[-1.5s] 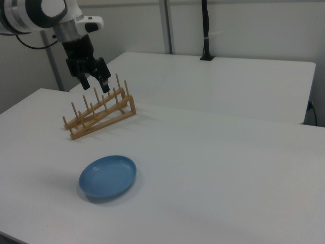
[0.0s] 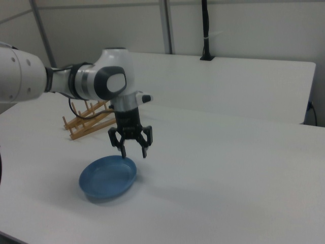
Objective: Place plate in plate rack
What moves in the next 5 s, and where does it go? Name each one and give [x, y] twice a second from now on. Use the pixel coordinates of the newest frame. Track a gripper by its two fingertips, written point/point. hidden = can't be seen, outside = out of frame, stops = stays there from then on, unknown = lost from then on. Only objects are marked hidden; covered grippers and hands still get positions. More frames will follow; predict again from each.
blue plate: [108, 177] [110, 176] [109, 156] [108, 135] [101, 114] [89, 93] [82, 81] [81, 83] [80, 84] [80, 88] [81, 96]
gripper: [144, 156]/[124, 156] [141, 179]/[132, 179] [138, 173]/[136, 173] [136, 147]/[135, 147] [115, 83]/[114, 83] [94, 67]/[94, 67] [92, 79]/[92, 79] [86, 80]/[85, 80] [85, 79]/[84, 79] [83, 79]/[82, 80] [85, 84]/[84, 85]

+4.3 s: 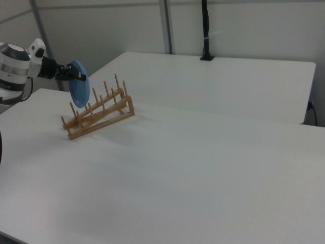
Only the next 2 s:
blue plate: [79, 84] [81, 92] [82, 100] stops
gripper: [85, 78]/[85, 78] [84, 82]/[84, 83] [85, 82]/[81, 85] [82, 76]/[70, 77] [98, 84]/[79, 82]

